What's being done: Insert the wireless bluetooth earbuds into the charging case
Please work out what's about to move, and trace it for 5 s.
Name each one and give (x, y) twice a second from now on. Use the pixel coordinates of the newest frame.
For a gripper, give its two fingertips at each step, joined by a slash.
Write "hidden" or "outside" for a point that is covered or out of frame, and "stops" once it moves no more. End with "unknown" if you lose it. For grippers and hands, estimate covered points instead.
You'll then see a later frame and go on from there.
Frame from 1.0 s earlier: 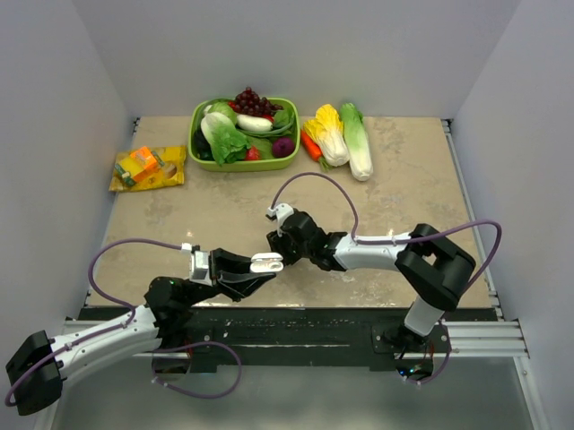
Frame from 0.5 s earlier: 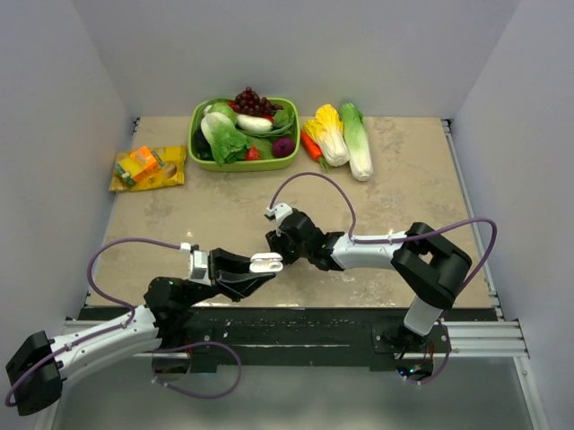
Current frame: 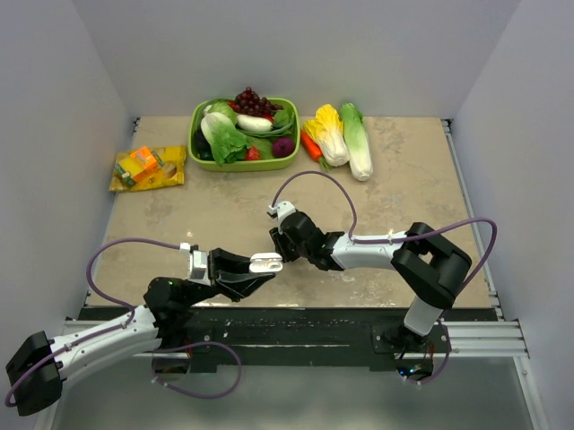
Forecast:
white charging case: (266, 262) (266, 262) (265, 262) (267, 260) (271, 255) (292, 270) (293, 283) (293, 287) (294, 287) (292, 284) (297, 281)
white earbud: hidden hidden hidden hidden (310, 237) (299, 271) (293, 285) (291, 288) (290, 286) (287, 285) (291, 281)
robot's left gripper: (273, 262)/(275, 273) (273, 262)/(274, 272) (272, 262)/(274, 272) (271, 261)/(273, 271) (274, 254)/(278, 262) (300, 270)/(301, 279) (303, 285)/(301, 295) (301, 288)/(299, 299) (301, 289)/(299, 299) (302, 287)/(300, 297) (302, 282)/(301, 293)
robot's right gripper: (277, 250)/(284, 245) (280, 248)/(284, 245) (284, 246)/(285, 245) (294, 233)/(294, 233) (314, 233)/(314, 233) (300, 272)/(300, 271) (294, 284)/(294, 283) (293, 286)/(293, 286) (291, 283)/(291, 283) (288, 289)/(290, 280) (311, 250)/(316, 242)

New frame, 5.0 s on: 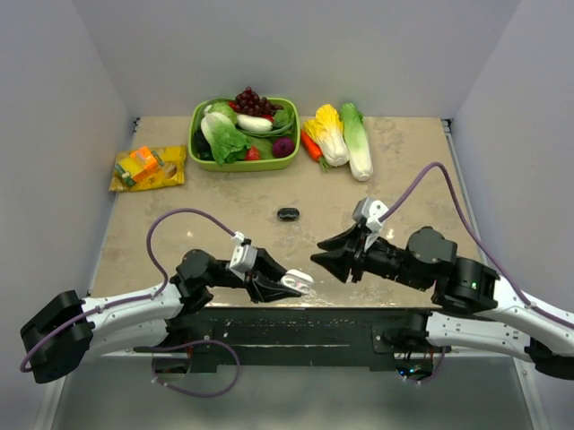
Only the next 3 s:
white charging case: (297, 281) (293, 270) (290, 269) (281, 244) (254, 235) hidden (252, 232)
white earbud: (291, 281) (287, 270) hidden hidden hidden hidden hidden
robot's left gripper: (302, 282)/(300, 293) (299, 270)/(299, 281) (297, 266)/(297, 276) (288, 245)/(292, 252) (253, 236)/(260, 236) (255, 230)/(262, 228) (233, 228)/(258, 221)
robot's right gripper: (309, 255)/(315, 244) (301, 246)/(305, 242) (292, 256)/(296, 251) (317, 238)/(329, 231) (306, 261)/(318, 255) stops

